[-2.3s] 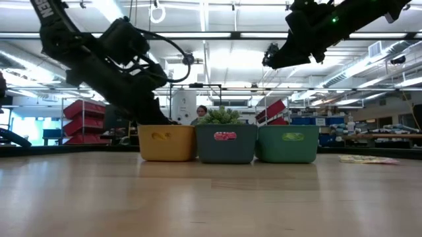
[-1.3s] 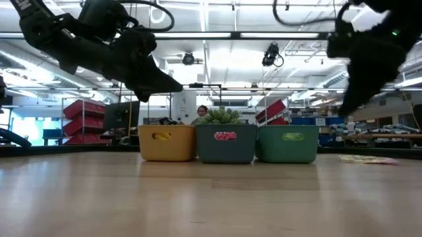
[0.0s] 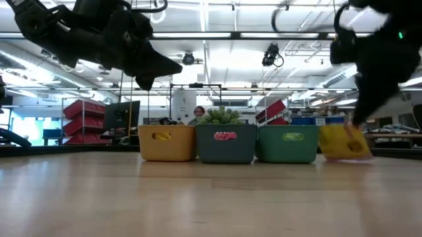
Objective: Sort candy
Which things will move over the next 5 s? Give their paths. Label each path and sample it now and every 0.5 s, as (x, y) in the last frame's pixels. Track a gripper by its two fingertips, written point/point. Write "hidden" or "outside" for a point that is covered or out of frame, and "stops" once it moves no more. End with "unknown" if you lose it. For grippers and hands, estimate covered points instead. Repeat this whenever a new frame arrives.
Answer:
yellow Sour Patch candy bag: (344, 143) (320, 117) (296, 90) (292, 85) (289, 86) (243, 87) (187, 98) (168, 120) (167, 131) (167, 134) hidden
robot's left gripper: (182, 70)/(182, 70) (190, 53)/(187, 46) (226, 50)/(224, 44) (270, 73)/(272, 70) (276, 79)/(276, 79) (239, 81)/(239, 81) (174, 93)/(174, 93) (159, 118)/(158, 118) (166, 119)/(164, 123) (174, 113)/(173, 117) (183, 101)/(183, 101)
robot's right gripper: (359, 129)/(359, 129) (325, 69)/(325, 69) (298, 57)/(298, 57) (297, 55)/(297, 55) (295, 53)/(295, 54) (293, 48)/(294, 51) (292, 47)/(293, 52) (291, 46)/(292, 52) (293, 49)/(294, 54) (303, 65)/(303, 69) (367, 86)/(364, 91)

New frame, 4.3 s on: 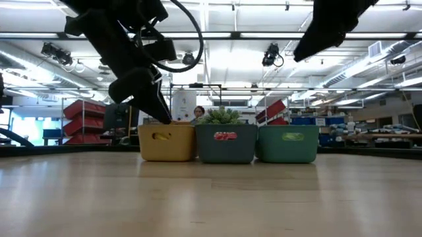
yellow Sour Patch candy bag: hidden hidden hidden hidden (410, 134) (320, 70) (290, 48) (282, 42) (262, 54) (203, 91) (180, 114)
robot's left gripper: (170, 118)/(168, 123) (176, 111)/(175, 114) (186, 81)/(186, 81) (180, 75)/(180, 74) (182, 73)/(181, 73) (204, 56)/(201, 54) (244, 44)/(238, 38) (263, 44)/(258, 39) (248, 64)/(248, 64) (186, 88)/(186, 88) (171, 109)/(171, 109)
robot's right gripper: (294, 54)/(295, 58) (329, 75)/(328, 79) outside outside outside (302, 51)/(302, 51) (276, 26)/(276, 26) (274, 22)/(274, 22) (271, 25)/(270, 27) (271, 39)/(270, 46) (269, 44)/(268, 50)

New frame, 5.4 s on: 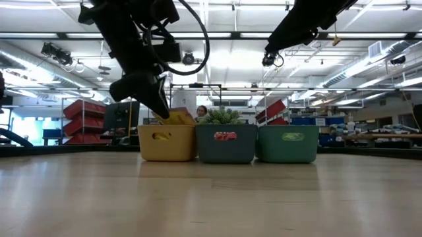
yellow Sour Patch candy bag: (175, 122) (173, 126) (173, 128) (173, 128) (170, 131) stops
robot's left gripper: (168, 115)/(167, 117) (172, 104)/(171, 107) (189, 90)/(189, 90) (189, 105)/(190, 105) (188, 124)/(188, 124) (185, 110)/(185, 110) (177, 78)/(177, 78) (166, 64)/(166, 64) (147, 60)/(147, 60) (131, 53)/(131, 53) (119, 59)/(119, 59)
robot's right gripper: (270, 44)/(268, 51) (270, 43)/(268, 51) (273, 52)/(271, 56) (263, 47)/(263, 47) (260, 47)/(260, 47) (258, 45)/(258, 45) (253, 68)/(253, 68) (272, 73)/(272, 73) (301, 76)/(301, 76) (310, 74)/(310, 74) (320, 75)/(320, 75)

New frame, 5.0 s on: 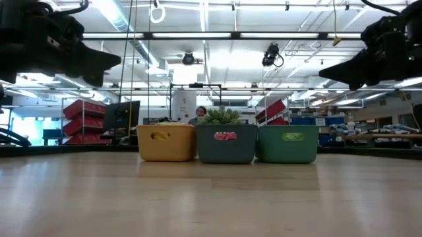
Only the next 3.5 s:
robot's left gripper: (120, 60)/(120, 60) (111, 61)/(111, 61) (112, 64)/(112, 64) stops
robot's right gripper: (319, 75)/(319, 75) (325, 68)/(325, 68) (323, 71)/(323, 71) (319, 82)/(319, 82) stops

